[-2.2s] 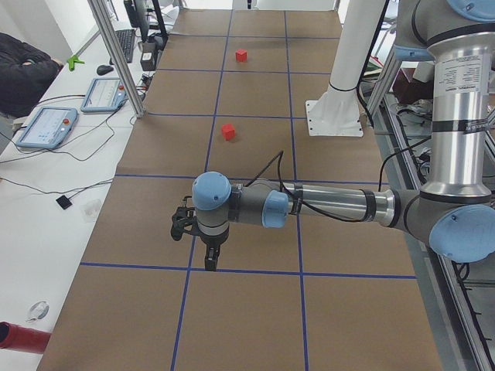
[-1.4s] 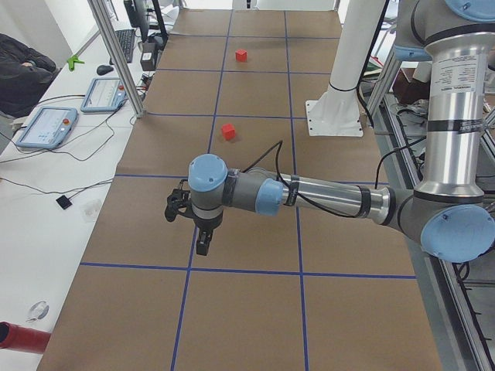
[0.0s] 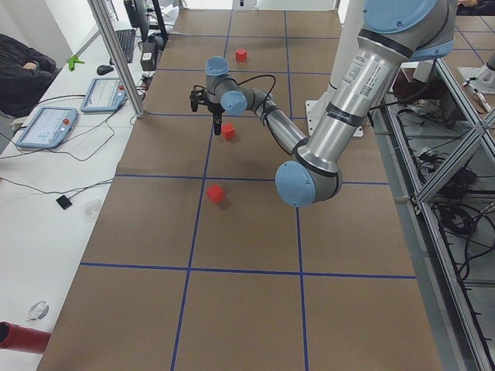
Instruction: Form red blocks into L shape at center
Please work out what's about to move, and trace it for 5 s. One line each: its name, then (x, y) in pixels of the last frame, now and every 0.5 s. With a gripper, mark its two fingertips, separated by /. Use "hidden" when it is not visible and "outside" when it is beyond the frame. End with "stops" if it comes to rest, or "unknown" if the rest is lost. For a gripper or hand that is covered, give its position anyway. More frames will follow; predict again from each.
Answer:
red cube: (228, 131) (228, 131) (228, 131) (228, 130) (227, 125) (226, 119) (224, 110) stops
robot's left gripper: (218, 134)/(217, 118) (223, 127)/(220, 114) (227, 133)/(223, 121) (230, 137)/(227, 126) (231, 134)/(228, 127) (228, 122)/(226, 115) (226, 114)/(226, 107) (227, 114)/(227, 107) (228, 114)/(229, 107) (227, 113)/(228, 101) (217, 105)/(218, 92)

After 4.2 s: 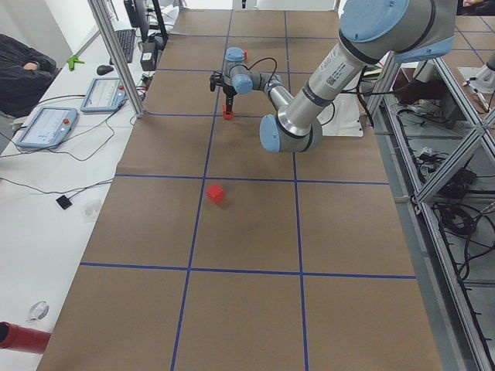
red cube: (241, 56) (241, 56) (241, 56) (241, 56) (241, 56) (241, 56) (241, 56) (241, 56) (241, 55) (237, 57) (235, 64)
robot's left gripper: (228, 114)/(229, 105) (224, 110)/(225, 97) (213, 106)/(214, 93) (209, 120)/(211, 106) (209, 125)/(211, 111) (209, 126)/(211, 112) (209, 127)/(211, 113) (210, 127)/(212, 113) (212, 128)/(214, 114) (213, 129)/(216, 115) (212, 144)/(216, 130)
robot's right gripper: (245, 8)/(244, 4) (243, 8)/(243, 3) (245, 22)/(241, 17) (242, 42)/(236, 36) (242, 49)/(234, 44) (245, 54)/(236, 49) (245, 57)/(236, 51) (245, 57)/(237, 52) (245, 56)/(240, 53) (240, 52)/(236, 49) (237, 67)/(234, 64)

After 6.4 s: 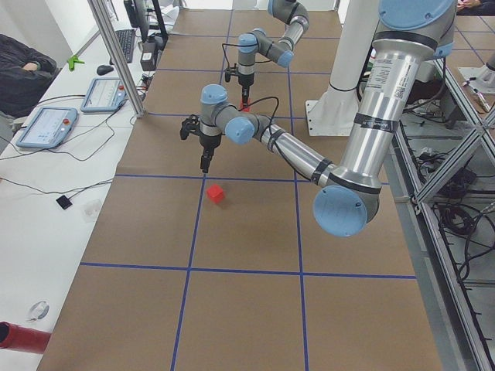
red cube: (244, 107) (241, 109) (238, 110) (237, 111) stops
robot's left gripper: (205, 172)/(211, 156) (206, 172)/(211, 156) (206, 173)/(212, 157) (206, 173)/(211, 157) (206, 173)/(212, 157) (206, 173)/(212, 157) (206, 173)/(212, 157) (207, 178)/(213, 162) (208, 186)/(210, 168) (211, 190)/(207, 173) (217, 196)/(209, 181)
robot's right gripper: (245, 107)/(246, 102) (240, 109)/(241, 103) (238, 110)/(238, 104) (236, 111)/(236, 105) (235, 112)/(236, 106) (235, 112)/(236, 106) (233, 112)/(235, 102) (229, 107)/(230, 97) (222, 98)/(224, 89) (219, 95)/(222, 86) (219, 94)/(221, 85)

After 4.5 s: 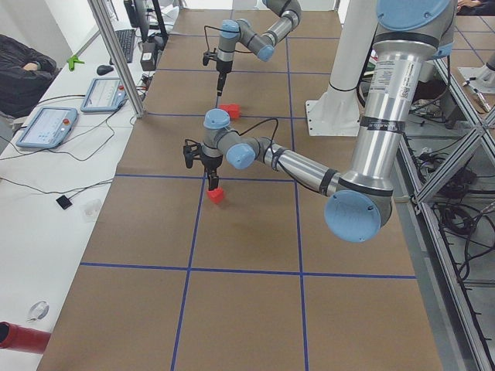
red cube: (215, 193) (215, 193) (215, 193) (215, 193) (215, 193) (214, 189) (211, 178) (212, 160) (212, 141) (214, 127) (216, 122)
robot's left gripper: (211, 190)/(207, 173) (217, 196)/(209, 180) (218, 198)/(210, 183) (216, 200)/(208, 185) (216, 201)/(207, 187) (215, 199)/(209, 189) (211, 183)/(205, 175) (205, 157)/(198, 150) (213, 137)/(204, 134) (219, 130)/(208, 129) (219, 125)/(209, 125)
robot's right gripper: (219, 95)/(222, 86) (219, 94)/(221, 85) (218, 93)/(220, 84) (218, 93)/(220, 84) (218, 93)/(220, 84) (218, 93)/(220, 84) (216, 89)/(219, 81) (213, 69)/(214, 61) (218, 57)/(217, 50) (222, 54)/(220, 48) (222, 54)/(221, 48)

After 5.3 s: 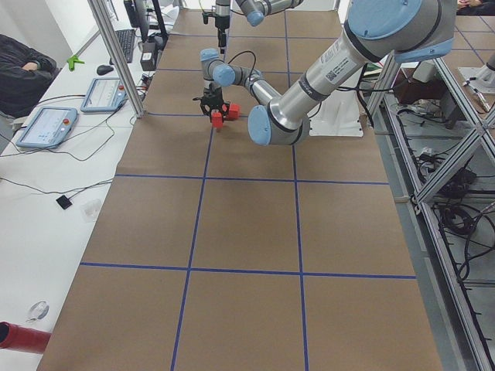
robot's left gripper: (223, 122)/(213, 122) (226, 121)/(216, 120) (225, 118)/(215, 118) (226, 120)/(216, 119) (227, 120)/(217, 119) (228, 120)/(218, 119) (230, 118)/(217, 117) (230, 116)/(213, 115) (223, 120)/(207, 116) (213, 144)/(200, 134) (197, 169)/(194, 155)
robot's right gripper: (223, 54)/(221, 48) (223, 53)/(221, 47) (223, 53)/(221, 47) (223, 54)/(221, 48) (223, 54)/(221, 48) (223, 54)/(222, 48) (223, 54)/(222, 48) (223, 54)/(221, 48) (222, 51)/(220, 45) (220, 49)/(220, 42) (218, 45)/(218, 37)

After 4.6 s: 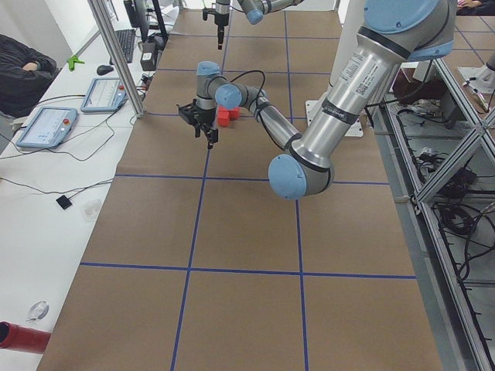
robot's left gripper: (209, 149)/(198, 138) (194, 174)/(193, 159) (182, 205)/(190, 187) (185, 232)/(194, 209) (197, 258)/(205, 233) (210, 266)/(217, 240) (226, 258)/(231, 231) (231, 262)/(235, 235) (232, 265)/(235, 238) stops
robot's right gripper: (220, 49)/(220, 42) (217, 41)/(217, 34) (217, 24)/(217, 17) (226, 15)/(226, 9) (232, 8)/(233, 4) (234, 5)/(235, 0) (236, 3)/outside (239, 4)/outside stops

